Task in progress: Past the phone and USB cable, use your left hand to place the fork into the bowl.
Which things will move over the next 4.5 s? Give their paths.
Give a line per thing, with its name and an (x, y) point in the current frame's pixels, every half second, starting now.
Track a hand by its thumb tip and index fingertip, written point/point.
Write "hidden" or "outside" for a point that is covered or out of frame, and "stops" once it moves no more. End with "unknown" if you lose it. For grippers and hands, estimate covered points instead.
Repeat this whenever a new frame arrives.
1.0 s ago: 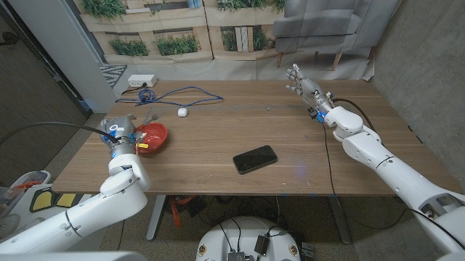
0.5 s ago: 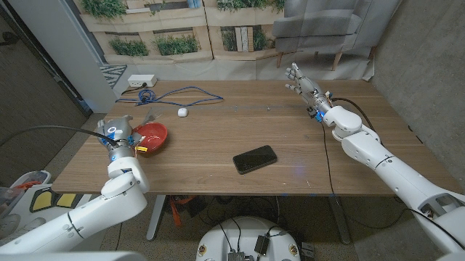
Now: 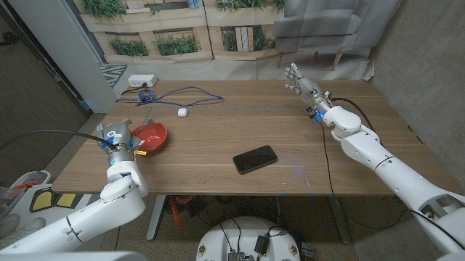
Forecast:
silver metal fork: (141, 129) (142, 133) (144, 134) (143, 137) (143, 140) stops
left robot hand: (135, 136)/(132, 122) (135, 140)/(132, 126) (136, 144)/(132, 130) (137, 145)/(130, 133) (138, 145)/(129, 135) (139, 146)/(127, 137) (140, 144)/(128, 135) (141, 140)/(129, 133) (147, 132)/(133, 125) (154, 121)/(140, 115)

